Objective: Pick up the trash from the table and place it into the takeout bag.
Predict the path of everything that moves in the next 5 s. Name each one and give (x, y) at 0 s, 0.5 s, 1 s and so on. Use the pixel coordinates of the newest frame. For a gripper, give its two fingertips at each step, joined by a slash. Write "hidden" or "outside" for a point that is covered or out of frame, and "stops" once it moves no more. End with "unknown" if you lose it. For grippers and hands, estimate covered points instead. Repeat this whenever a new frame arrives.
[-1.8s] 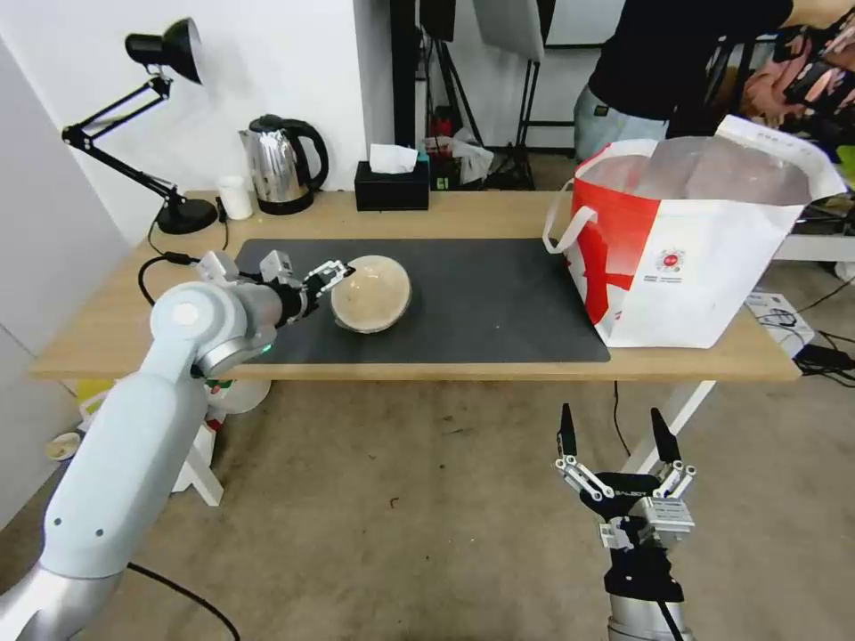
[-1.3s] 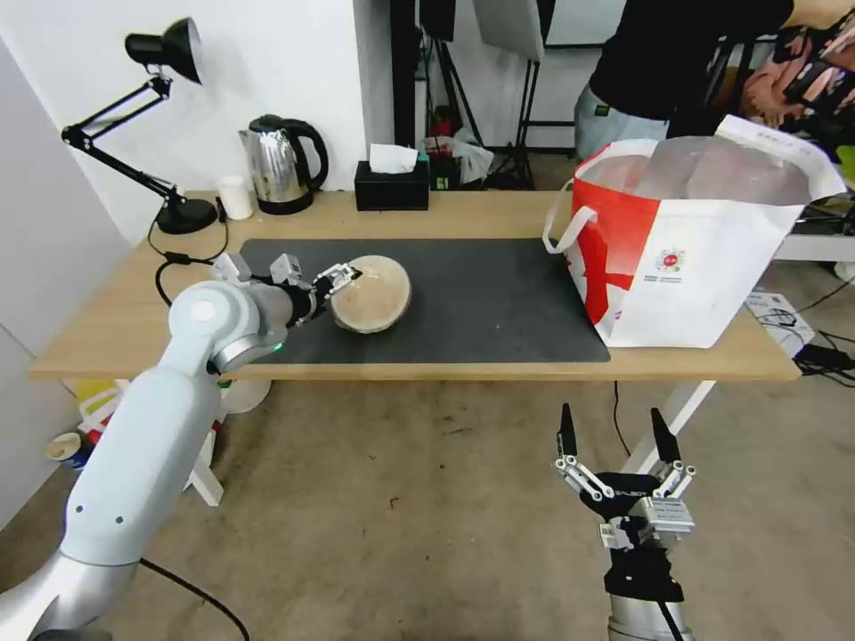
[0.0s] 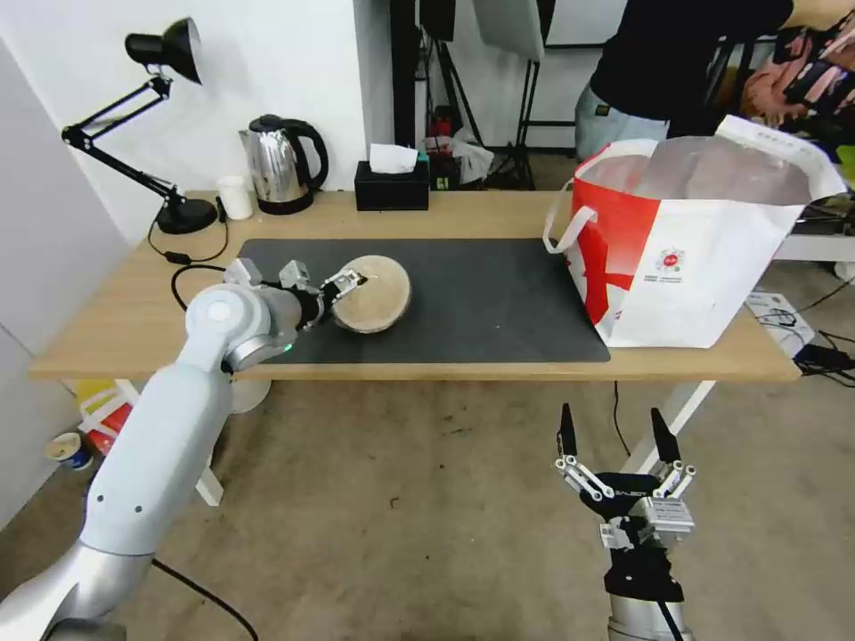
beige plastic bowl: (370, 294) (370, 294) (371, 293) (372, 293) (374, 293) (380, 253) (399, 191) (442, 146) (486, 114) (546, 58) (584, 62)
robot's left gripper: (333, 315)/(367, 282) (341, 318)/(374, 285) (350, 319)/(378, 291) (356, 312)/(367, 302) (358, 307)/(358, 307) (361, 288)/(361, 287) (369, 228)/(369, 228) (408, 172)/(408, 171) (470, 129)/(471, 129) (524, 69)/(525, 69) (557, 67)/(558, 66)

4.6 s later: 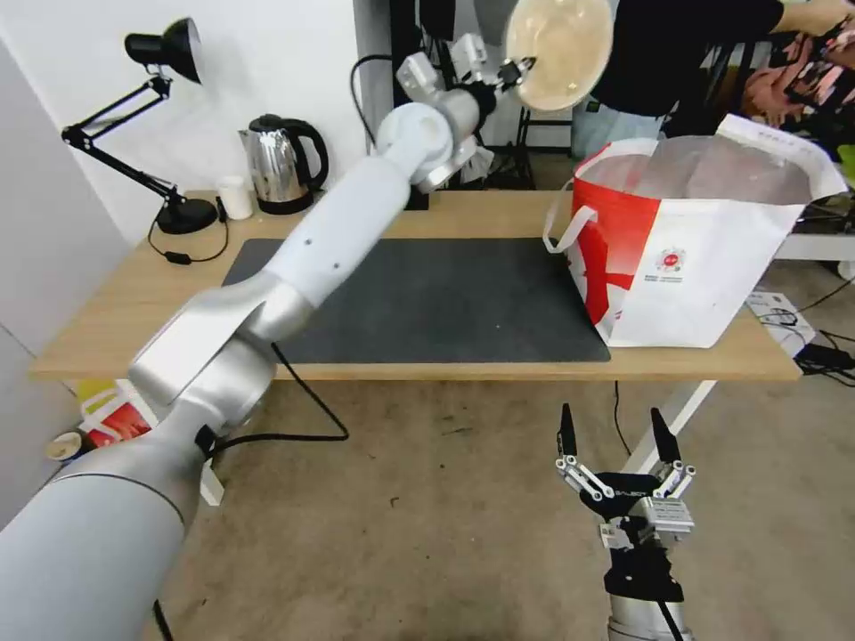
beige plastic bowl: (558, 45) (590, 67) (622, 88) (621, 106) (604, 124) (600, 142) (605, 162) (608, 178) (611, 195) (618, 207) (623, 211)
robot's left gripper: (536, 62)/(536, 61) (563, 73)/(563, 73) (597, 102)/(598, 102) (596, 116)/(596, 116) (577, 135)/(577, 134) (573, 152)/(573, 152) (579, 171)/(579, 171) (574, 184)/(576, 184) (563, 186)/(588, 183) (562, 165)/(608, 154) (583, 92)/(638, 67)

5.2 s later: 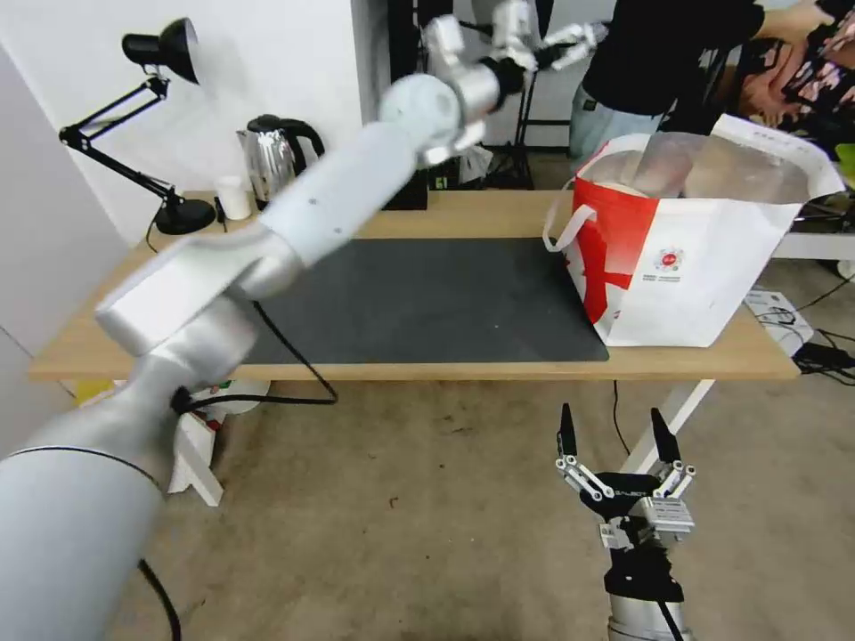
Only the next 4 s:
robot's left gripper: (559, 52)/(613, 22) (397, 24)/(443, 1) (222, 103)/(276, 100) (183, 199)/(254, 203) (191, 293)/(267, 289) (230, 365)/(304, 366) (233, 404)/(303, 404) (232, 410)/(302, 410) (229, 421)/(297, 417)

